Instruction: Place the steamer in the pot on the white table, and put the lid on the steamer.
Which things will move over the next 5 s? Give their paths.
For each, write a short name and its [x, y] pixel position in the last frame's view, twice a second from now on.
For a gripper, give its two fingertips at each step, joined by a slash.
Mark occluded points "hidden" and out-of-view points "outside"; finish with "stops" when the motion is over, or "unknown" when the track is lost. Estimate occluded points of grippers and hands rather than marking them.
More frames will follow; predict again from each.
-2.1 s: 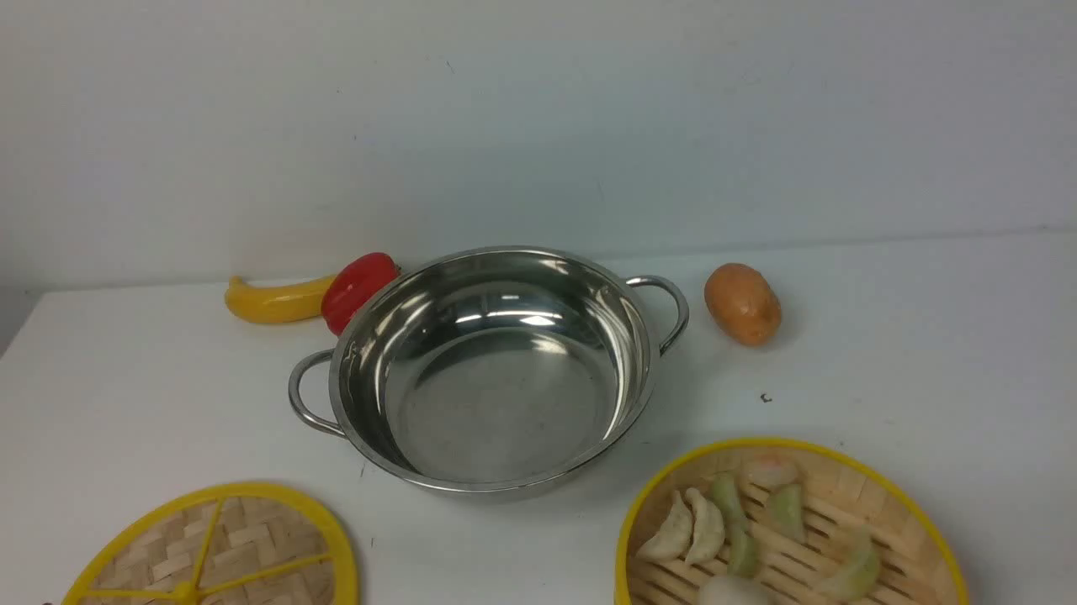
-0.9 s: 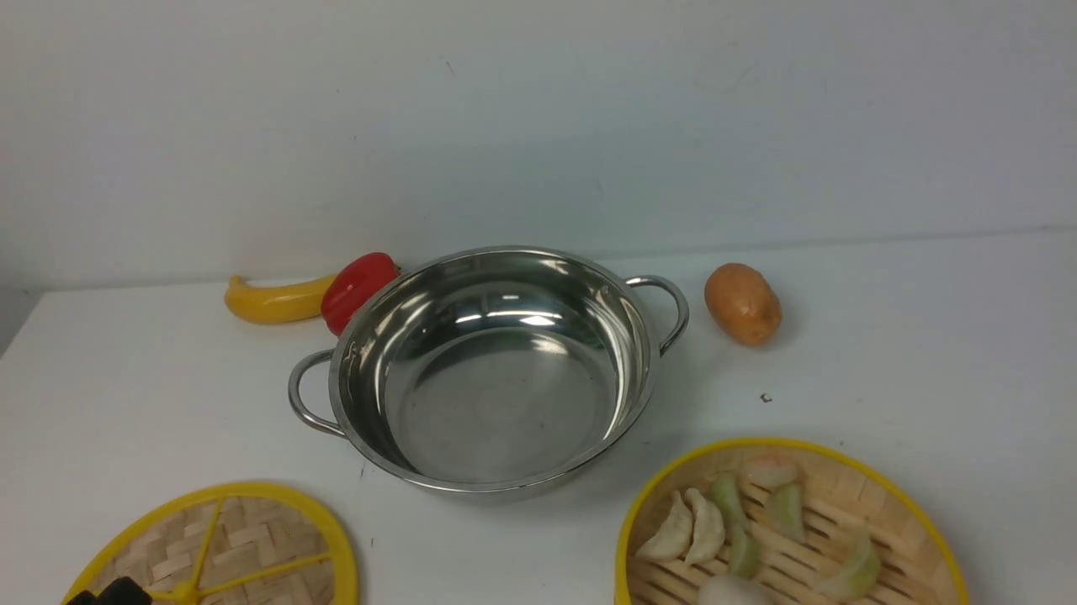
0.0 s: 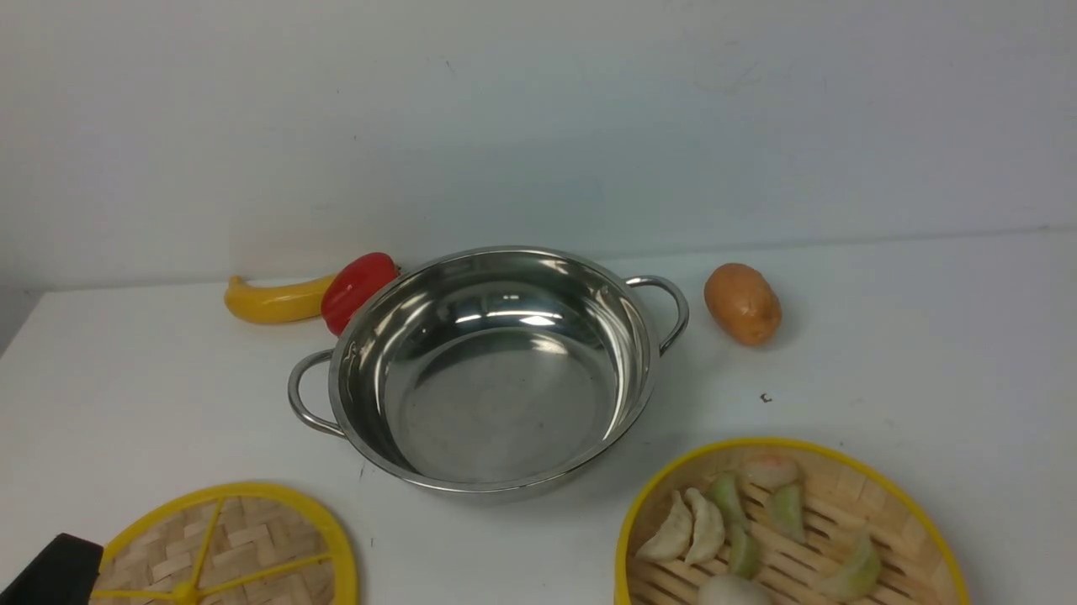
bamboo steamer with dumplings and buns: [791, 575] [791, 575] [791, 575] [791, 575] [791, 575] [791, 575] [791, 575] [791, 575] [801, 503] [650, 351] [535, 278]
robot's left gripper: [28, 560]/[31, 536] outside outside/[25, 328] [157, 453]/[192, 452] outside outside/[40, 510] outside/[48, 515] [0, 521]/[48, 515] [4, 507]/[51, 502] [96, 538]/[155, 527] [162, 566]/[193, 558]
robot's right gripper: outside outside [952, 379]/[970, 379] [823, 291]/[844, 275] [1002, 338]/[1039, 330] [970, 464]/[1008, 459] [925, 489]/[958, 480] [938, 552]/[970, 542] [981, 555]/[988, 552] [747, 230]/[754, 227] [653, 250]/[659, 248]

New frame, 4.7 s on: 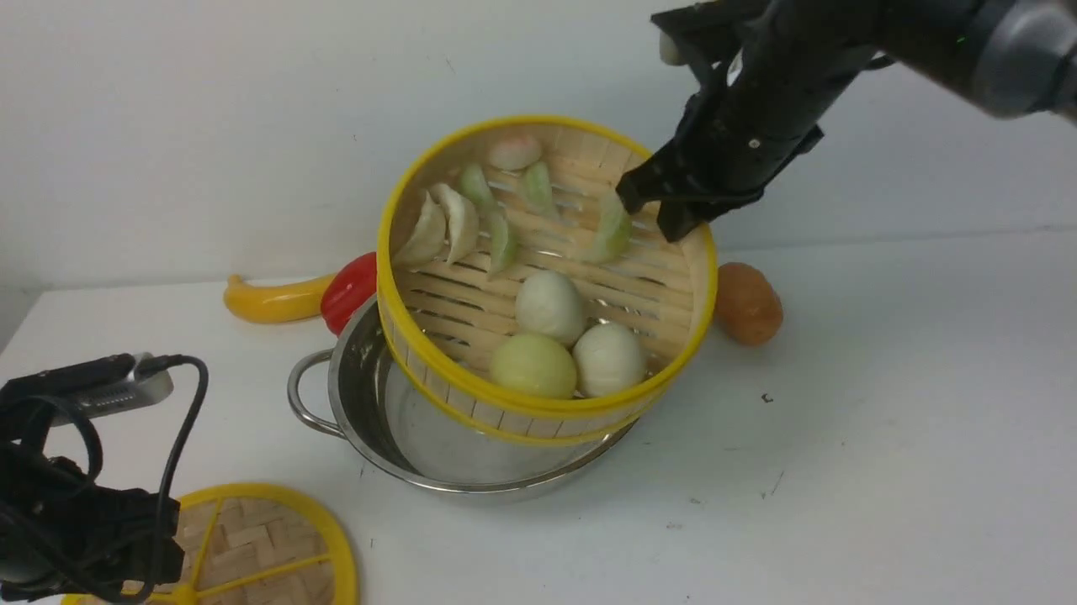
bamboo steamer with dumplings and buns: [545, 281] [528, 276] [506, 318] [488, 355] [490, 367] stops
woven lid with yellow rim: [205, 592] [212, 588] [162, 556] [125, 525] [155, 458] [225, 347] [393, 340] [479, 345] [492, 354] stops
robot's left gripper: [122, 546]/[174, 535] [178, 568]/[208, 560] [132, 552]/[151, 550] [60, 491]/[83, 489] [106, 446]/[127, 446] [250, 254]/[268, 257] [446, 249]/[460, 254] [473, 278]/[486, 283] [498, 297]/[511, 303] [497, 294]/[510, 300] [489, 281]/[503, 287]
robot's right gripper: [671, 230]/[677, 228] [646, 229]/[652, 226] [629, 258]/[635, 256] [591, 315]/[597, 312] [579, 334]/[608, 319] [627, 145]/[679, 127] [800, 59]/[868, 36] outside outside outside outside

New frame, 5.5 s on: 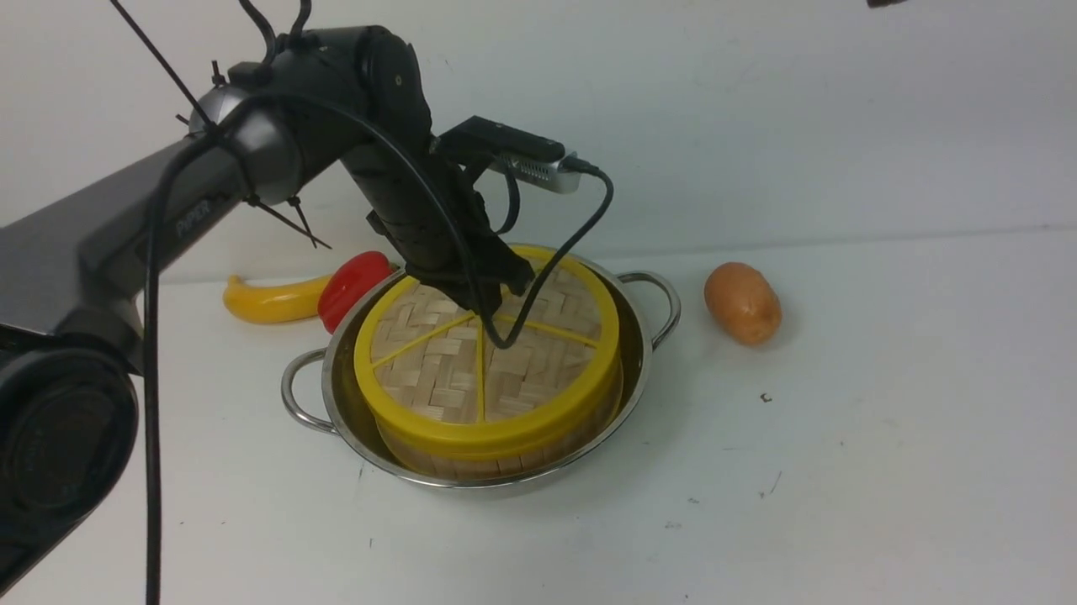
robot's left gripper: [488, 285]/[501, 291] [487, 283]/[512, 293] [403, 57]/[427, 68] [232, 352]/[233, 353] [83, 471]/[88, 473] outside outside outside stops

